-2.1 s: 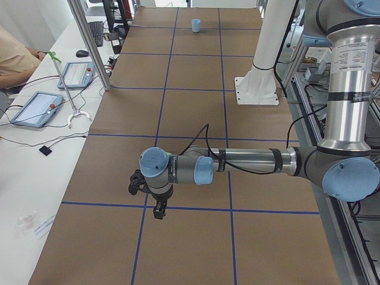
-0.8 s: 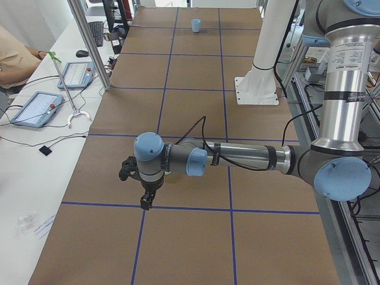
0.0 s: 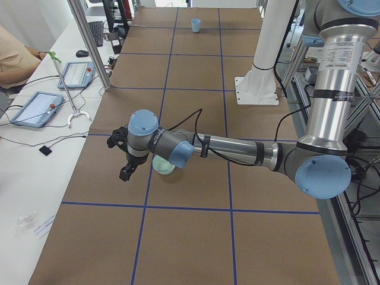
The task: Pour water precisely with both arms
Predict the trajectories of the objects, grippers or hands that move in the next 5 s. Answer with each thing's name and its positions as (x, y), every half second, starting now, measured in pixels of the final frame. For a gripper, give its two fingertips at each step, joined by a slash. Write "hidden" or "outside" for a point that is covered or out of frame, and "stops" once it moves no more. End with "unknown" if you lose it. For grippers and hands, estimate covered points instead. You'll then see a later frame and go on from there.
pale green bowl: (163, 165) (163, 165) (163, 165) (163, 165) (163, 157) (165, 133) (167, 109) (172, 98) (179, 91) (183, 85) hidden
robot's left gripper: (127, 179)/(141, 163) (144, 173)/(153, 158) (154, 182)/(160, 166) (158, 180)/(162, 169) (160, 170)/(160, 170) (159, 145)/(159, 145) (166, 116)/(166, 116) (176, 96)/(176, 95) (182, 89)/(182, 89) (182, 92)/(183, 90) (179, 91)/(180, 81)

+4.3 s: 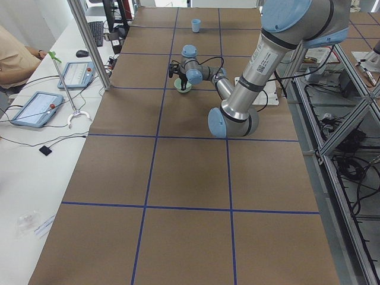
robot's left gripper: (183, 91)/(183, 90) (181, 93)/(181, 85) (176, 94)/(179, 83) (163, 117)/(171, 106) (145, 154)/(157, 142) (141, 183)/(154, 167) stops
robot's right gripper: (187, 3)/outside (187, 2)/outside (185, 0)/outside (187, 2)/outside (187, 7)/(190, 3) (189, 13)/(192, 7) (190, 17)/(196, 10) (194, 19)/(200, 13) (194, 21)/(202, 17) (195, 25)/(202, 20) (195, 27)/(203, 22)

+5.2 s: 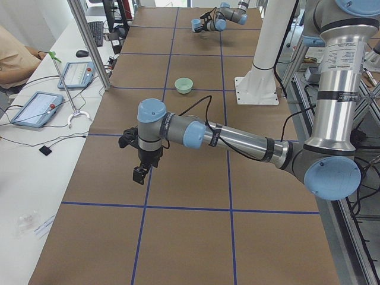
light blue cup: (196, 26) (196, 25) (196, 25) (196, 24) (196, 24) (194, 22) (190, 22) (184, 27) (178, 32) (175, 38) (178, 48)
robot's left gripper: (141, 183)/(154, 168) (141, 184)/(155, 168) (141, 184)/(155, 169) (142, 185)/(155, 169) (142, 185)/(155, 169) (142, 186)/(155, 170) (151, 190)/(162, 172) (156, 199)/(165, 178) (160, 204)/(168, 182) stops
robot's right gripper: (195, 29)/(202, 24) (194, 29)/(202, 24) (193, 27)/(201, 22) (192, 25)/(199, 20) (192, 23)/(198, 19) (190, 21)/(196, 17) (185, 21)/(190, 17) (176, 26)/(181, 22) (172, 30)/(176, 25) (171, 42)/(172, 36) (175, 52)/(172, 45)

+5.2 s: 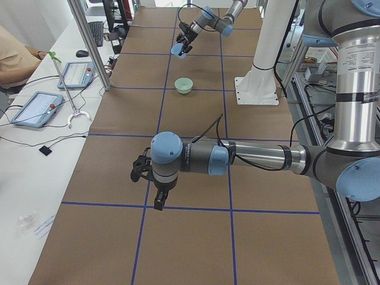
light blue cup: (179, 51) (181, 59) (183, 66) (183, 66) (183, 67) (184, 67) (185, 67) (186, 68) (185, 67) (185, 67) (180, 64)
robot's left gripper: (161, 205)/(169, 184) (165, 209)/(172, 187) (170, 213)/(176, 191) (171, 214)/(177, 191) (173, 215)/(179, 193) stops
robot's right gripper: (178, 55)/(173, 49) (184, 63)/(177, 58) (184, 71)/(177, 66) (186, 72)/(178, 67) (186, 72)/(178, 67) (187, 72)/(179, 67) (189, 72)/(181, 67) (190, 72)/(182, 67) (190, 72)/(182, 67) (188, 73)/(180, 68) (179, 68)/(174, 63)

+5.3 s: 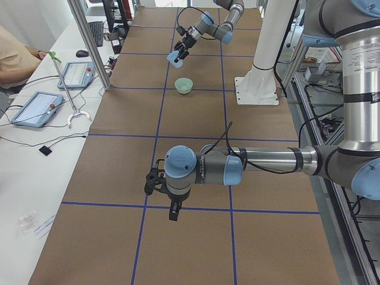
light blue cup: (175, 59) (174, 51) (176, 46) (178, 41) stops
robot's left gripper: (175, 215)/(180, 193) (174, 213)/(180, 191) (174, 212)/(180, 189) (174, 211)/(180, 189) (173, 211)/(179, 189) (173, 210)/(179, 188) (172, 210)/(178, 188) (168, 206)/(175, 184) (157, 188)/(164, 167) (151, 161)/(156, 142) (152, 134)/(156, 118)
robot's right gripper: (173, 62)/(170, 57) (170, 53)/(170, 48) (175, 44)/(175, 38) (177, 42)/(177, 37) (178, 42)/(178, 35) (176, 40)/(177, 32) (171, 32)/(172, 25) (168, 29)/(168, 23) (168, 25)/(168, 19) (172, 14)/(171, 9) (177, 6)/(176, 1)

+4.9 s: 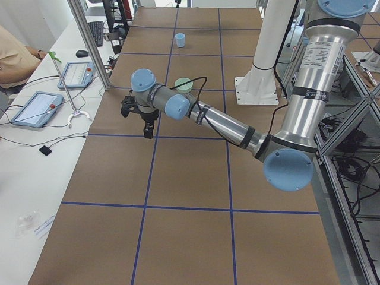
pale green bowl: (183, 85) (183, 85) (183, 85) (183, 85) (183, 85) (183, 85) (183, 85) (183, 85) (181, 96) (178, 107) (178, 128)
robot's left gripper: (151, 138)/(155, 122) (157, 120)/(161, 106) (168, 110)/(171, 98) (175, 102)/(177, 90) (181, 96)/(185, 86) (184, 94)/(184, 84) (185, 95)/(184, 88) (184, 90)/(184, 90) (181, 87)/(181, 87) (175, 108)/(176, 108) (172, 135)/(172, 135)
robot's right gripper: (176, 8)/(175, 3) (181, 4)/outside (184, 7)/(183, 3) (186, 8)/(184, 3) stops

